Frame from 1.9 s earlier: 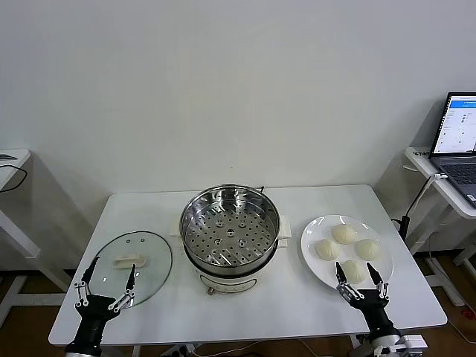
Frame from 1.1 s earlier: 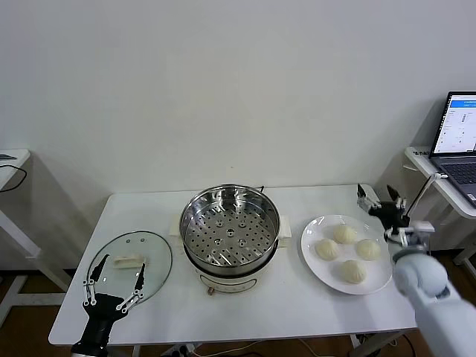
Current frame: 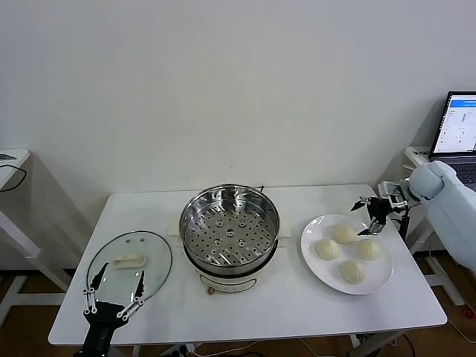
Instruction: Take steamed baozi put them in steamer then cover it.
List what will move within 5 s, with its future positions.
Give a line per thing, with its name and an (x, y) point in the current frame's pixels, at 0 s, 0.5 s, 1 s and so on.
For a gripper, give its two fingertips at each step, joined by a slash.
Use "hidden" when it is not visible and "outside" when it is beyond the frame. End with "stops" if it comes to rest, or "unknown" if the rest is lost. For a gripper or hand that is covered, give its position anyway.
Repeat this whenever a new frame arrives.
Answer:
white baozi: (344, 234) (344, 234) (343, 233) (342, 225) (318, 197) (266, 180) (240, 198) (232, 210) stops
robot's left gripper: (105, 265)/(143, 273) (102, 268)/(140, 275) (102, 269)/(140, 277) (99, 268)/(137, 276) (100, 266)/(138, 274) (104, 268)/(142, 276) (102, 269)/(140, 277) (100, 270)/(138, 277) (95, 269)/(134, 276) (102, 269)/(140, 277) (103, 271)/(140, 278)
robot's right gripper: (357, 216)/(364, 240) (351, 219)/(359, 242) (344, 222)/(351, 244) (345, 222)/(351, 239) (310, 176)/(324, 193) (251, 178)/(273, 188) (230, 200)/(252, 206) (223, 210)/(246, 214) (225, 195)/(251, 206) (290, 184)/(305, 207) (326, 217)/(335, 240)

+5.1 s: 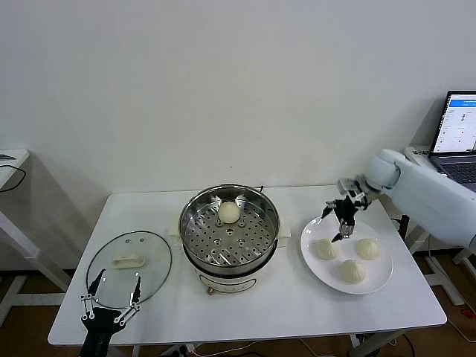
white baozi: (327, 249) (327, 249) (327, 249) (301, 209) (266, 205) (225, 223) (205, 235) stops
robot's right gripper: (328, 223)/(338, 247) (330, 238)/(338, 261) (327, 240)/(334, 259) (306, 200)/(316, 218) (244, 191)/(257, 209) (214, 216)/(226, 234) (203, 225)/(215, 245) (215, 207)/(230, 231) (301, 186)/(314, 210) (349, 232)/(364, 257) (351, 253)/(365, 277)

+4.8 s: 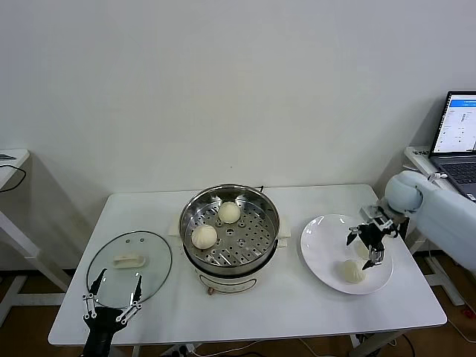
white baozi: (353, 271) (353, 271) (350, 269) (330, 232) (274, 208) (247, 228) (238, 247) stops
robot's right gripper: (352, 248)/(367, 272) (349, 256)/(362, 280) (349, 260)/(359, 278) (331, 222)/(342, 239) (264, 193)/(285, 203) (234, 231)/(258, 230) (230, 248)/(255, 243) (227, 246)/(258, 241) (266, 188)/(293, 204) (346, 199)/(362, 222) (370, 226)/(381, 249)

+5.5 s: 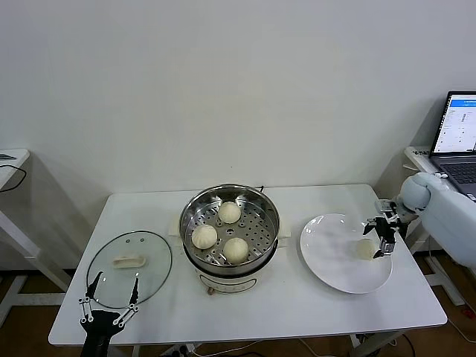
white baozi: (367, 249) (366, 245) (358, 232) (304, 199) (265, 203) (257, 216) (257, 223) stops
robot's left gripper: (100, 274)/(138, 280) (100, 274)/(138, 281) (99, 273)/(137, 279) (100, 272)/(138, 279) (100, 272)/(138, 278) (98, 272)/(136, 277) (96, 271)/(134, 277) (94, 269)/(132, 275) (92, 254)/(130, 261) (98, 249)/(126, 262) (119, 263)/(131, 279)
robot's right gripper: (369, 236)/(378, 259) (366, 240)/(374, 261) (358, 226)/(365, 244) (301, 183)/(312, 200) (259, 198)/(272, 214) (254, 213)/(268, 228) (252, 215)/(269, 232) (239, 206)/(256, 228) (231, 138)/(225, 168) (312, 145)/(287, 159) (345, 190)/(318, 196)

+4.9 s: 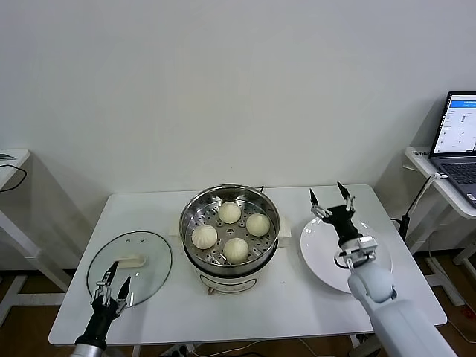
glass lid with white handle: (129, 269) (129, 269) (129, 269) (130, 268) (130, 268) (111, 241) (92, 214) (171, 198) (220, 213) (231, 221) (232, 224)
robot's left gripper: (116, 263)/(130, 278) (121, 256)/(129, 271) (120, 246)/(127, 262) (121, 243)/(127, 257) (126, 248)/(128, 253) (123, 245)/(124, 247) (81, 204)/(83, 206) (151, 171)/(153, 174) (214, 186)/(215, 188) (230, 198)/(231, 200) (232, 200)/(232, 202)
robot's right gripper: (341, 184)/(314, 190) (356, 208)/(327, 211) (360, 216)/(331, 218) (362, 216)/(334, 218) (363, 215)/(334, 217) (362, 216)/(333, 218) (361, 217)/(332, 219) (365, 220)/(336, 221) (367, 224)/(338, 224) (365, 226)/(336, 226) (363, 226)/(335, 226)

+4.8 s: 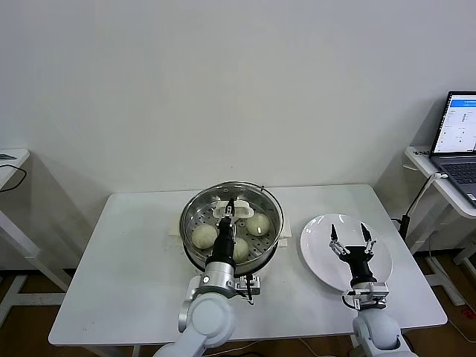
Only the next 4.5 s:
robot's left gripper: (232, 199)/(233, 202) (231, 201)/(231, 203) (232, 202)/(232, 205) (231, 203)/(231, 205) (229, 197)/(229, 208) (228, 195)/(231, 216) (191, 168)/(216, 188) (116, 195)/(151, 203) (100, 228)/(135, 232) (99, 239)/(134, 243)

